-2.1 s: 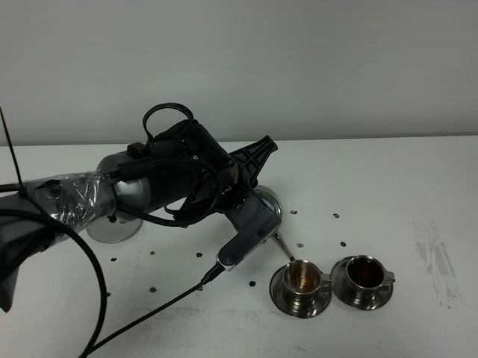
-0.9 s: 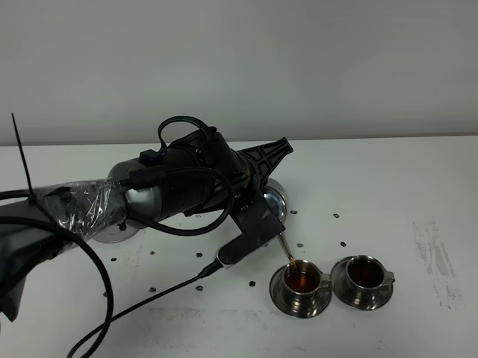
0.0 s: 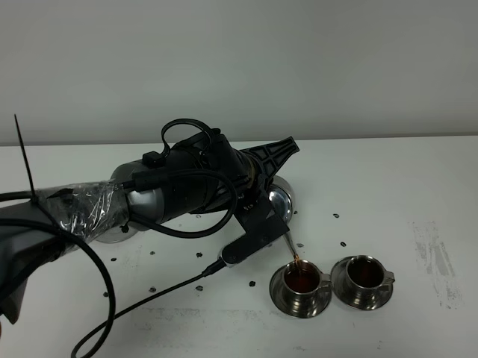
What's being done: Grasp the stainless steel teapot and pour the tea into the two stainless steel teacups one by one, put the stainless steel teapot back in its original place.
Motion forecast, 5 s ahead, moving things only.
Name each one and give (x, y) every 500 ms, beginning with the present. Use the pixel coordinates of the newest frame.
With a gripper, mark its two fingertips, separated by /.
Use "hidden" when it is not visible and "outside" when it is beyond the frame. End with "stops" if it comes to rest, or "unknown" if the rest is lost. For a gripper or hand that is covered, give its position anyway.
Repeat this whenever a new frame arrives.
stainless steel teapot: (271, 201) (271, 201) (271, 200) (270, 206) (271, 213) (273, 215) (276, 291) (280, 333) (219, 272) (140, 203) (103, 182)
black robot gripper: (261, 181)/(254, 187) (261, 181)/(254, 187) (261, 180)/(254, 187) (259, 185)/(252, 192) (253, 194)/(247, 202) (244, 203)/(241, 212) (237, 285)/(236, 296) (240, 329)/(240, 340) (187, 278)/(192, 288) (115, 222)/(125, 228) (83, 206)/(93, 208)

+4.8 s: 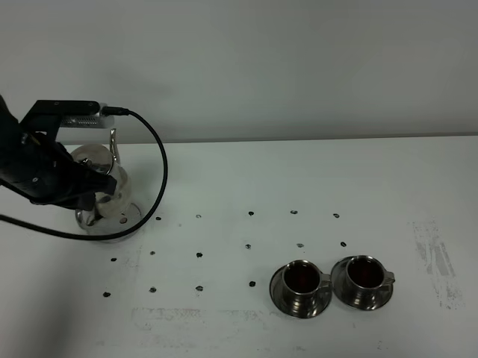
stainless steel teapot: (102, 183) (103, 191) (104, 200) (106, 203) (108, 206) stops
black robot gripper: (82, 208)/(92, 210) (83, 212)/(93, 213) (84, 219)/(94, 221) (87, 222)/(97, 223) (89, 224)/(100, 225) (86, 223)/(102, 226) (83, 222)/(102, 225) (77, 216)/(97, 221) outside outside outside

